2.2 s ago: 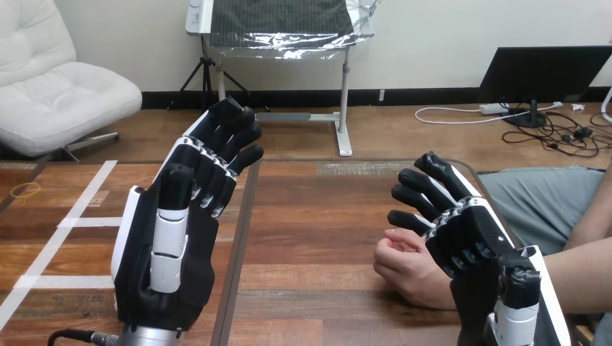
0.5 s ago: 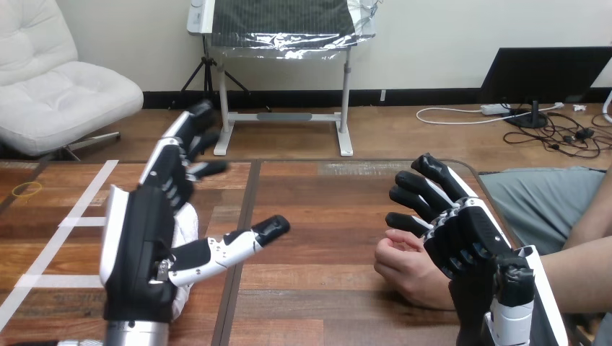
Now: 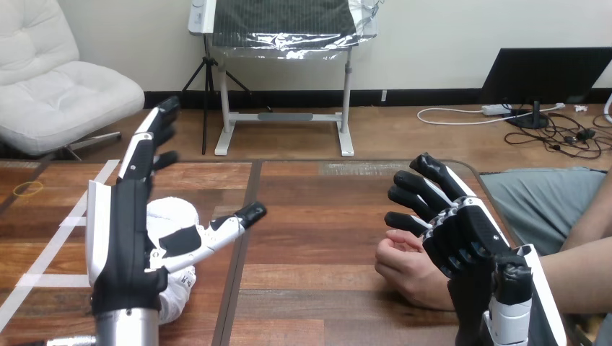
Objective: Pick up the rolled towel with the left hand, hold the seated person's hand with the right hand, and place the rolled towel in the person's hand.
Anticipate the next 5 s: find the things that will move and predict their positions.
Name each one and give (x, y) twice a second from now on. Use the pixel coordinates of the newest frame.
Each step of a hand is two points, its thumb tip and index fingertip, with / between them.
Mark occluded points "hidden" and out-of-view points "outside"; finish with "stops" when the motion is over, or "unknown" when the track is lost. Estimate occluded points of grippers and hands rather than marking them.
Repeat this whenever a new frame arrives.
left robot hand: (263, 208)/(175, 99) (241, 209)/(158, 116) (223, 206)/(125, 120) (220, 212)/(119, 136) (220, 217)/(124, 152) (215, 217)/(121, 159) (216, 220)/(121, 162) (217, 222)/(121, 166) (218, 226)/(121, 172) (218, 230)/(122, 177) (218, 234)/(123, 182)
human hand on the right: outside outside (538, 250)/(545, 258) (520, 227)/(532, 240) (496, 192)/(505, 204) (484, 176)/(492, 189) (480, 171)/(487, 184) stops

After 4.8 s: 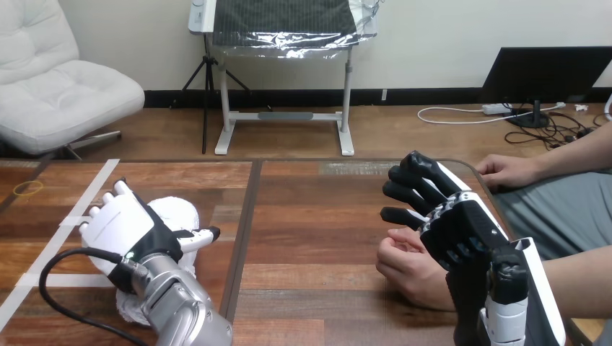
white rolled towel: (161, 260) (161, 260) (161, 260) (161, 260) (164, 262) (173, 262) (185, 261) (201, 255) (207, 243) (210, 231) (213, 221)
left robot hand: (218, 232)/(122, 180) (218, 237)/(125, 187) (217, 242)/(129, 194) (211, 250)/(135, 204) (210, 252)/(142, 208) (216, 257)/(150, 207) (228, 257)/(167, 212) (240, 250)/(191, 216) (242, 232)/(193, 200) (243, 218)/(196, 186) (246, 209)/(198, 174)

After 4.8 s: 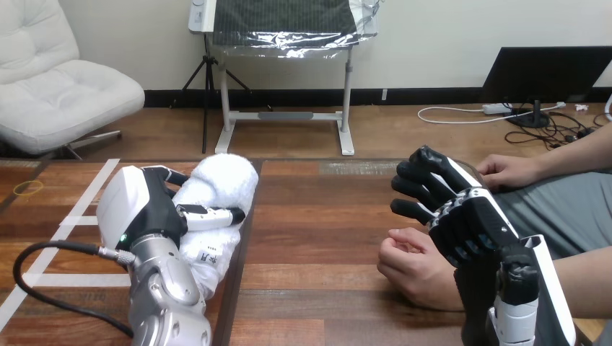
white rolled towel: (210, 227) (218, 212) (226, 196) (234, 179) (241, 165) (249, 157) (257, 148) (263, 145) (268, 153) stops
left robot hand: (243, 215)/(196, 182) (252, 199)/(202, 164) (263, 183)/(209, 145) (273, 166)/(215, 122) (281, 154)/(218, 102) (291, 148)/(223, 88) (300, 142)/(229, 75) (305, 143)/(232, 71) (308, 150)/(235, 77) stops
right robot hand: (517, 250)/(417, 152) (504, 253)/(413, 153) (488, 249)/(410, 154) (477, 234)/(415, 150) (470, 227)/(429, 143) (459, 233)/(439, 146) (447, 239)/(449, 148) (454, 261)/(457, 167) (469, 285)/(462, 196) (480, 297)/(470, 208) (487, 307)/(474, 221)

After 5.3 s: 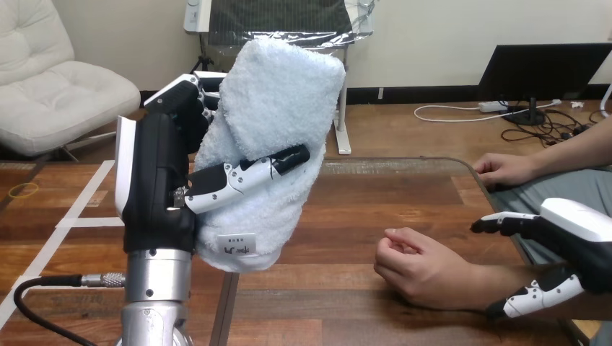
white rolled towel: (269, 154) (268, 154) (267, 152) (265, 150) (261, 149) (257, 148) (250, 146) (245, 144) (244, 141) stops
left robot hand: (309, 152)/(236, 79) (308, 151)/(236, 78) (307, 149)/(234, 75) (306, 148)/(232, 73) (302, 148)/(228, 73) (298, 146)/(224, 72) (292, 143)/(217, 71) (288, 140)/(212, 69) (287, 137)/(209, 66) stops
right robot hand: (488, 313)/(471, 227) (486, 322)/(466, 238) (488, 327)/(468, 247) (491, 325)/(469, 251) (490, 321)/(473, 254) (488, 316)/(475, 257) (483, 311)/(476, 255) (479, 306)/(478, 253) (473, 303)/(480, 252) (467, 301)/(482, 253) (461, 300)/(484, 253)
human hand on the left: (385, 231)/(403, 249) (386, 232)/(403, 251) (386, 232)/(404, 251) (386, 231)/(404, 250) (386, 232)/(404, 250) (385, 232)/(403, 250) (384, 229)/(402, 246) (384, 227)/(402, 242) (386, 222)/(402, 236) (388, 219)/(401, 234) (391, 218)/(400, 233)

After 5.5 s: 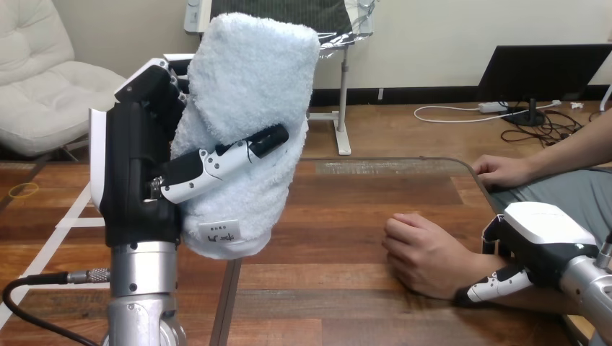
white rolled towel: (244, 136) (244, 135) (243, 133) (241, 132) (239, 132) (238, 132) (236, 131) stops
left robot hand: (287, 132)/(208, 60) (287, 132)/(207, 59) (286, 131)/(205, 56) (284, 130)/(202, 55) (283, 129)/(199, 55) (282, 129)/(199, 55) (280, 128)/(197, 55) stops
right robot hand: (455, 298)/(487, 253) (451, 298)/(480, 252) (454, 301)/(471, 248) (466, 303)/(467, 240) (468, 306)/(466, 233) (473, 309)/(466, 231) (478, 314)/(465, 235) (474, 314)/(463, 239) (468, 306)/(461, 231) (456, 299)/(453, 222) (454, 292)/(454, 214)
human hand on the left: (393, 216)/(399, 232) (395, 214)/(399, 231) (396, 213)/(399, 230) (396, 214)/(400, 231) (396, 217)/(401, 234) (393, 220)/(402, 237) (392, 221)/(402, 238) (390, 222)/(402, 239) (386, 224)/(401, 240) (383, 225)/(400, 242) (381, 226)/(400, 242)

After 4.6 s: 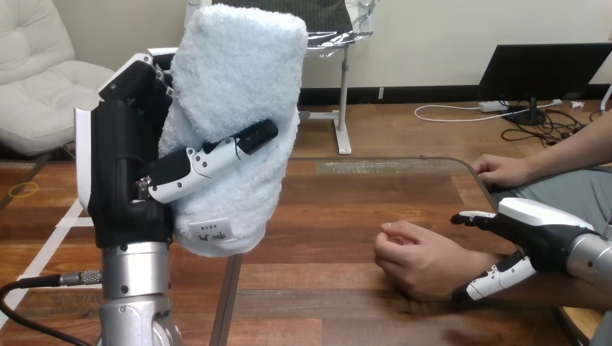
right robot hand: (453, 298)/(451, 220) (455, 291)/(454, 213) (458, 286)/(459, 209) (470, 291)/(468, 214) (481, 296)/(474, 222) (489, 307)/(475, 231) (497, 318)/(476, 241) (504, 325)/(478, 247) (508, 325)/(480, 248) (512, 321)/(484, 246) (514, 318)/(486, 243)

